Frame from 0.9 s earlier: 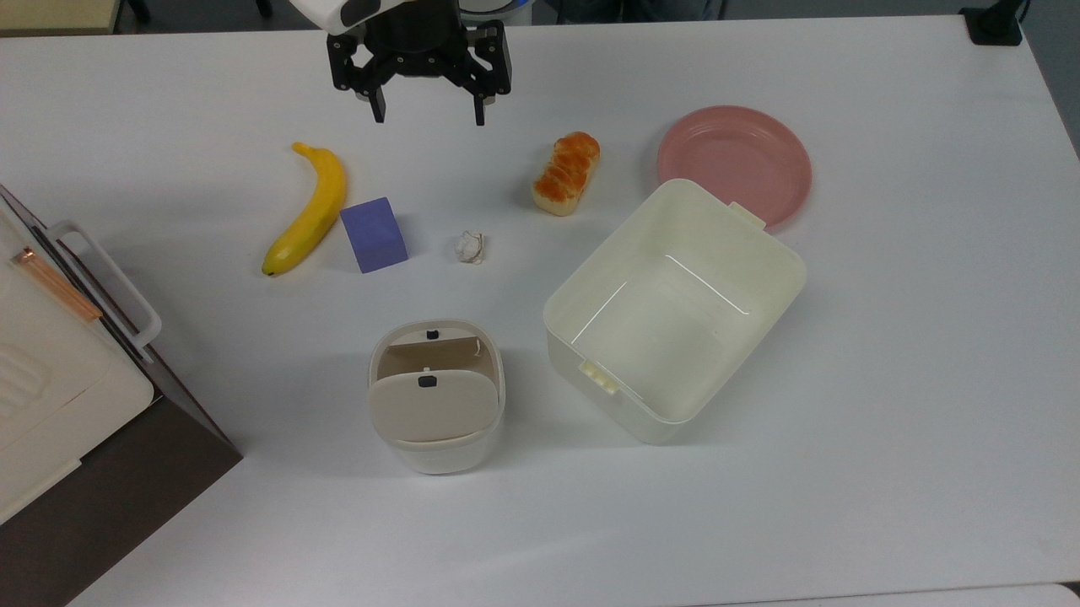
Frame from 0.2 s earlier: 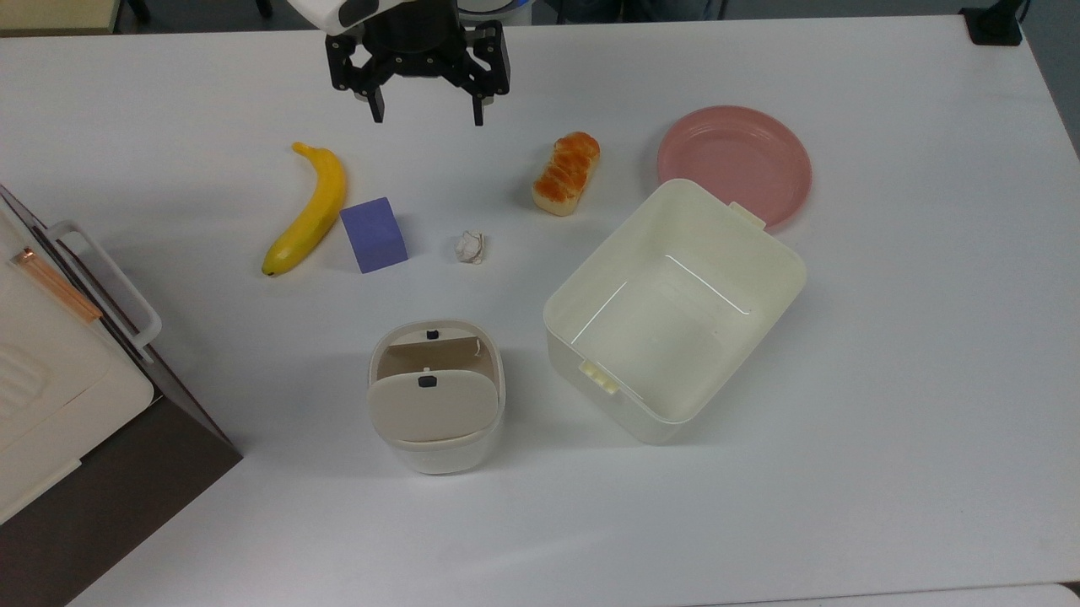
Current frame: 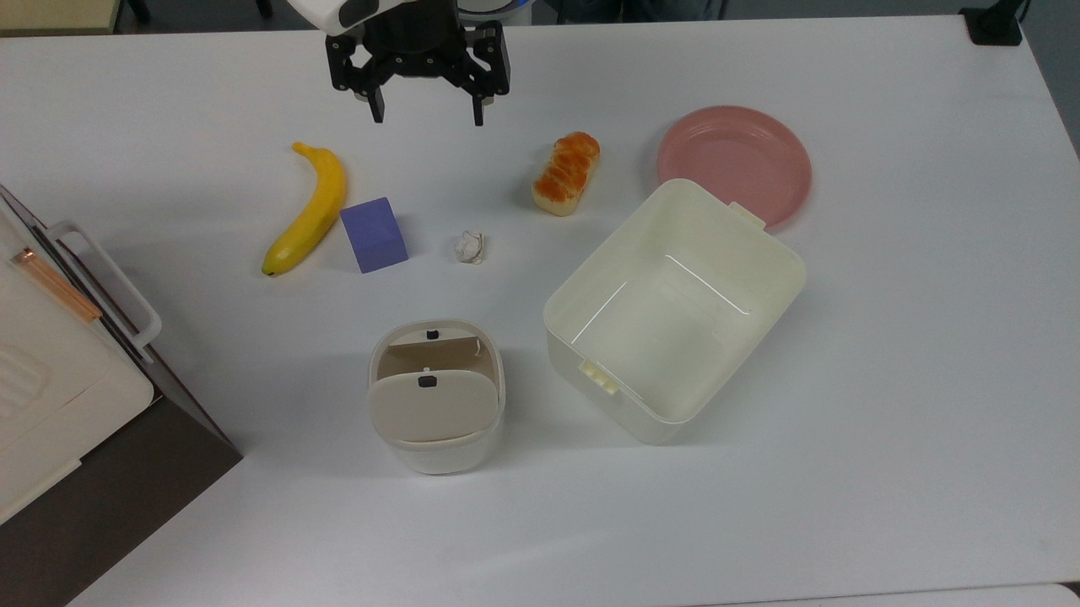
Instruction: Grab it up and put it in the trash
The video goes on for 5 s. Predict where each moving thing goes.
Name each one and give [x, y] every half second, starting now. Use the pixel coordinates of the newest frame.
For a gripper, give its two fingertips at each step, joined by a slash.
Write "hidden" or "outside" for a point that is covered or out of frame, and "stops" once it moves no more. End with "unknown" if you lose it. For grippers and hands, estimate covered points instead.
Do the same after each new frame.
crumpled white paper ball: [471, 246] [471, 246] [471, 246] [471, 246] [471, 246] [471, 246] [477, 248] [459, 260] [417, 302] hidden [451, 376]
gripper: [383, 116]/[474, 118] [403, 134]/[490, 131] [422, 174]/[501, 167] [431, 205]/[500, 196] [435, 220]/[489, 210] [451, 240]/[494, 231] [467, 242]/[483, 239] [455, 251]/[467, 249] [412, 285]/[427, 285] [363, 320]/[426, 323] [378, 250]/[466, 255]

